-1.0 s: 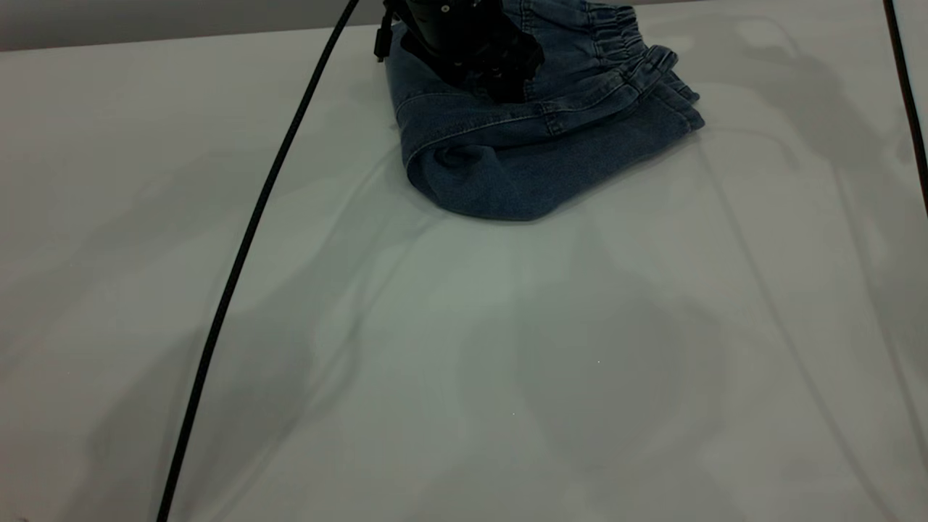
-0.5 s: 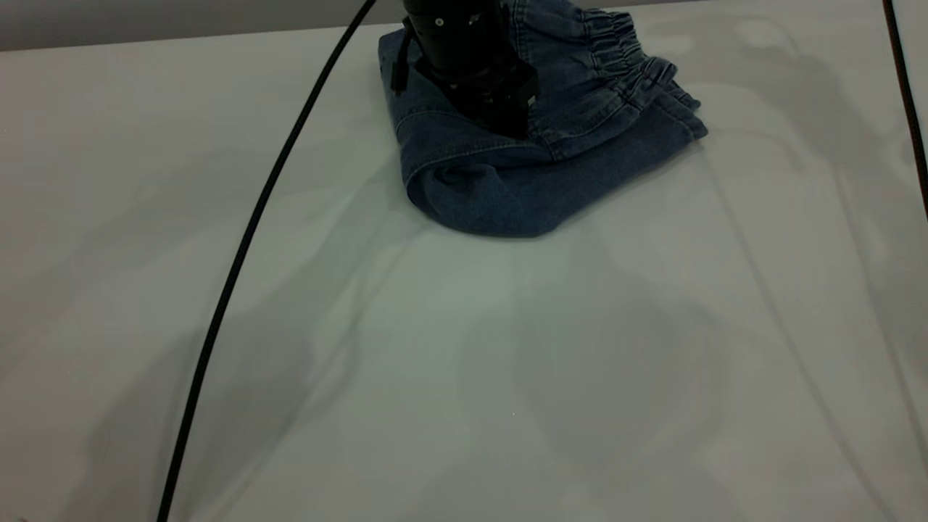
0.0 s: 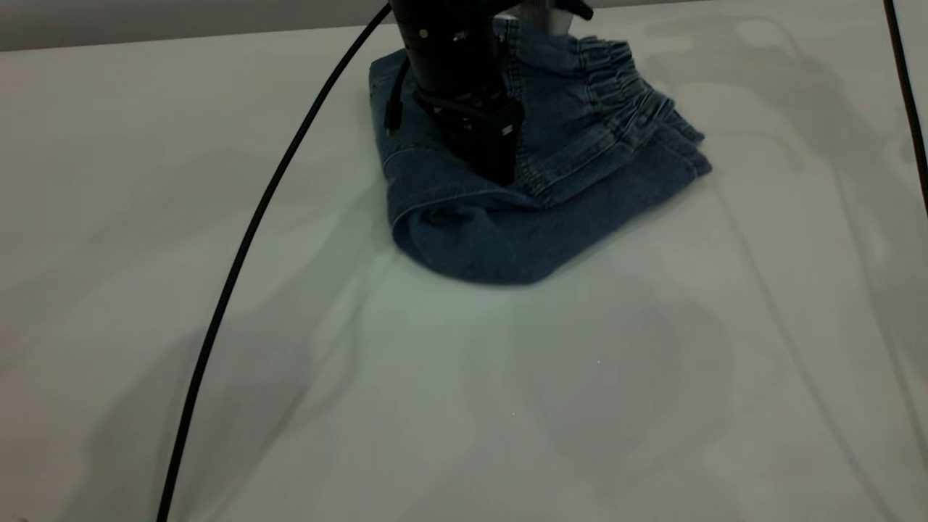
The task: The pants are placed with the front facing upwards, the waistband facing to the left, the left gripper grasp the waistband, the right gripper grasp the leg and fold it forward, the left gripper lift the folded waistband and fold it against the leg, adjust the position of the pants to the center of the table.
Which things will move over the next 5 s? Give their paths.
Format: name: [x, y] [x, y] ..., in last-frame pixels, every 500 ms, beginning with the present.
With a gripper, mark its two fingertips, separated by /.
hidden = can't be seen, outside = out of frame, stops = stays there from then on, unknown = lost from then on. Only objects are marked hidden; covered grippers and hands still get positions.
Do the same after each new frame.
left gripper: [500, 184]/[509, 181] [487, 180]/[496, 177] [512, 103]/[522, 99] outside outside outside outside outside outside outside outside

